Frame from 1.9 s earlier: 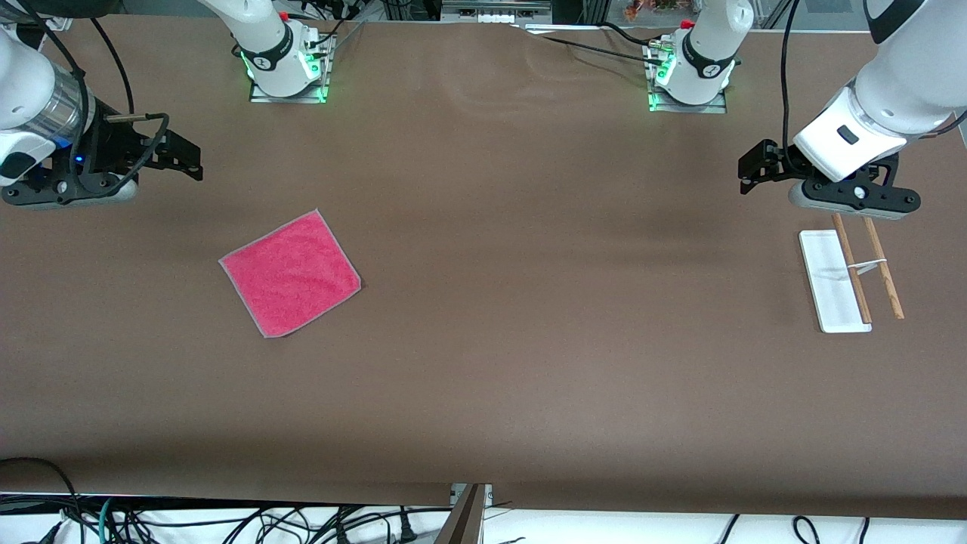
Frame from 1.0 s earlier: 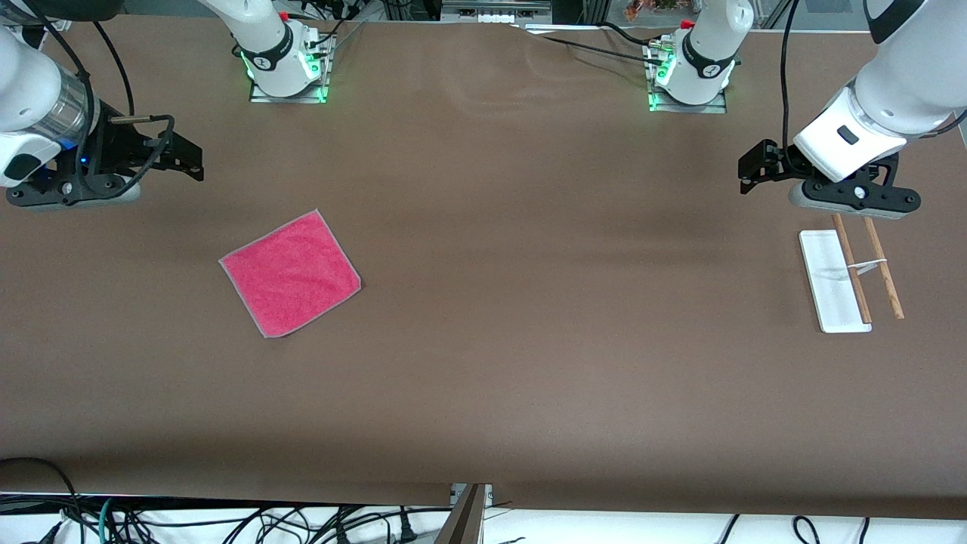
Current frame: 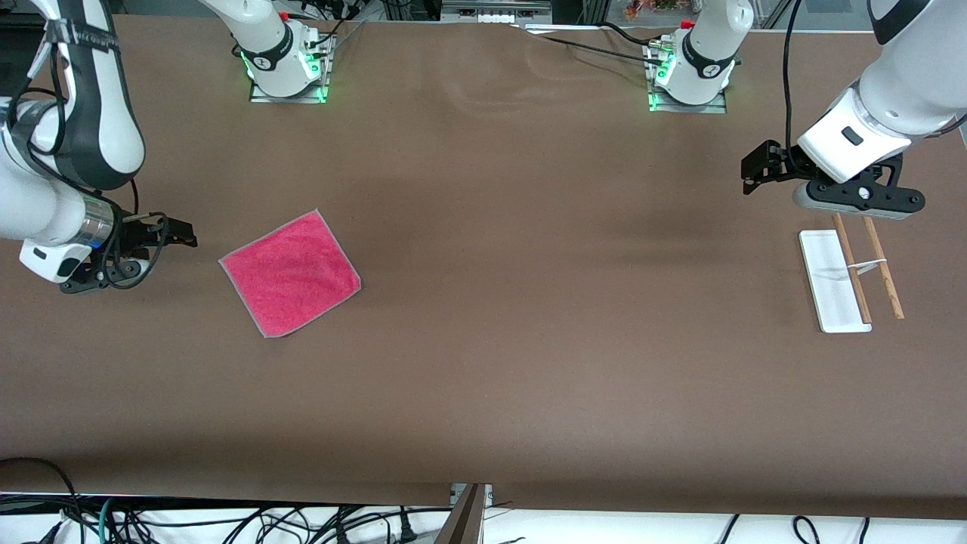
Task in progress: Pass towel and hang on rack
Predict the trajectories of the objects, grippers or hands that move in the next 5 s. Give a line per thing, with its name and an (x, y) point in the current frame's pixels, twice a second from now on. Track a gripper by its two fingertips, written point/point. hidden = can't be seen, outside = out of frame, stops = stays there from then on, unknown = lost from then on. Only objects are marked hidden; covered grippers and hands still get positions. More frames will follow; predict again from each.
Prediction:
pink and grey towel: (292, 274) (292, 274) (292, 274) (292, 274) (292, 274) (290, 276) (281, 288) (284, 288) (314, 265) (355, 234) (417, 196)
robot's left gripper: (746, 188)/(805, 197) (746, 188)/(806, 196) (747, 187)/(806, 195) (747, 185)/(806, 194) (751, 186)/(810, 193) (750, 186)/(810, 193) (750, 186)/(809, 193) (750, 185)/(809, 193) (743, 180)/(798, 188) (730, 181)/(775, 202) (675, 217)/(706, 244)
robot's right gripper: (148, 254)/(192, 242) (181, 259)/(212, 246) (205, 267)/(230, 251) (211, 266)/(234, 251) (225, 258)/(239, 249) (234, 256)/(234, 255) (222, 281)/(223, 281) (226, 275)/(227, 275) (270, 239)/(271, 239) (319, 190)/(320, 190) (403, 148)/(404, 148)

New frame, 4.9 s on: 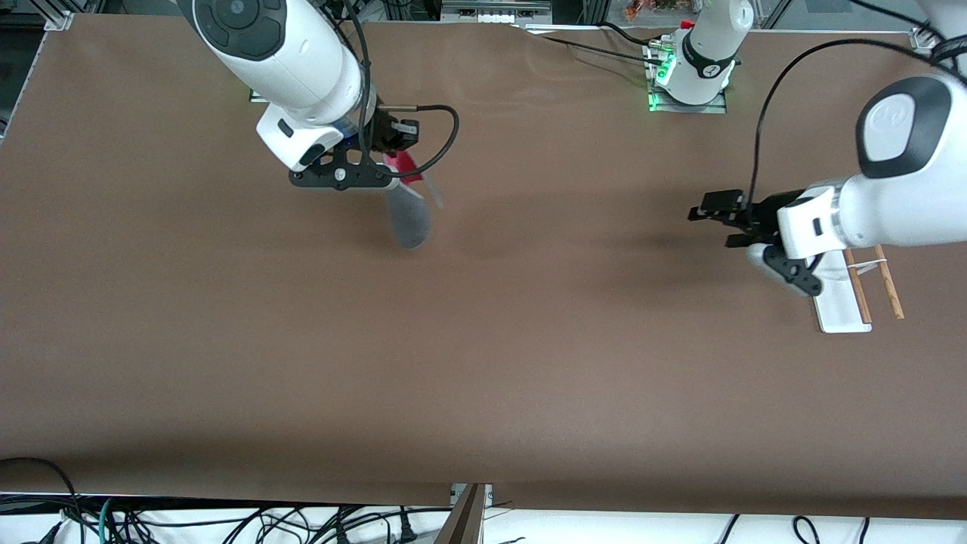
pink and grey towel: (408, 199) (456, 183) (492, 179) (498, 174) (501, 177) (502, 178) (501, 178) (499, 177) (487, 233) (488, 248) (536, 251)
robot's left gripper: (691, 214)/(726, 239) (617, 216)/(637, 253) (585, 202)/(589, 250) (564, 199)/(561, 250) (519, 196)/(520, 246) (502, 190)/(502, 237) (484, 199)/(484, 220) (486, 211)/(486, 212) (487, 212)/(487, 213) (495, 215)/(495, 216) (543, 221)/(543, 222)
robot's right gripper: (390, 152)/(391, 152) (448, 131)/(449, 131) (491, 124)/(492, 124) (497, 124)/(498, 124) (498, 124)/(498, 124) (498, 124)/(498, 124) (498, 124)/(498, 124) (498, 124)/(498, 124) (484, 123)/(505, 131) (425, 149)/(475, 167) (284, 211)/(336, 216)

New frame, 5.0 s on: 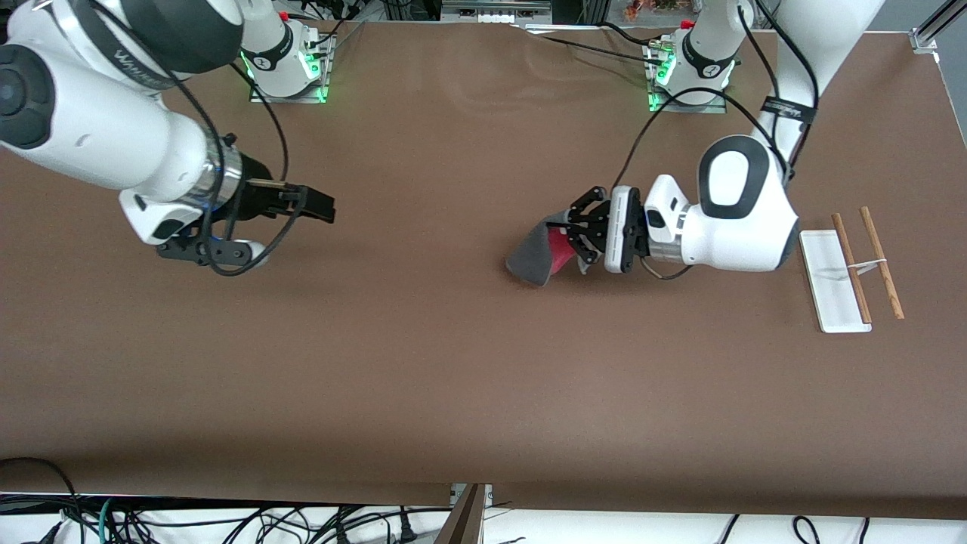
pink and grey towel: (542, 252) (635, 237) (736, 249) (811, 256) (847, 257) (875, 259) (870, 260) (859, 261) stops
robot's left gripper: (549, 221)/(549, 221) (644, 213)/(644, 214) (769, 221)/(769, 222) (881, 222)/(881, 223) (930, 230)/(930, 231) (954, 246)/(954, 247) (945, 254)/(950, 261) (954, 244)/outside outside outside (923, 223)/outside
robot's right gripper: (276, 212)/(329, 216) (166, 188)/(223, 188) (148, 171)/(208, 169) (151, 172)/(210, 169) (158, 173)/(218, 169) stops

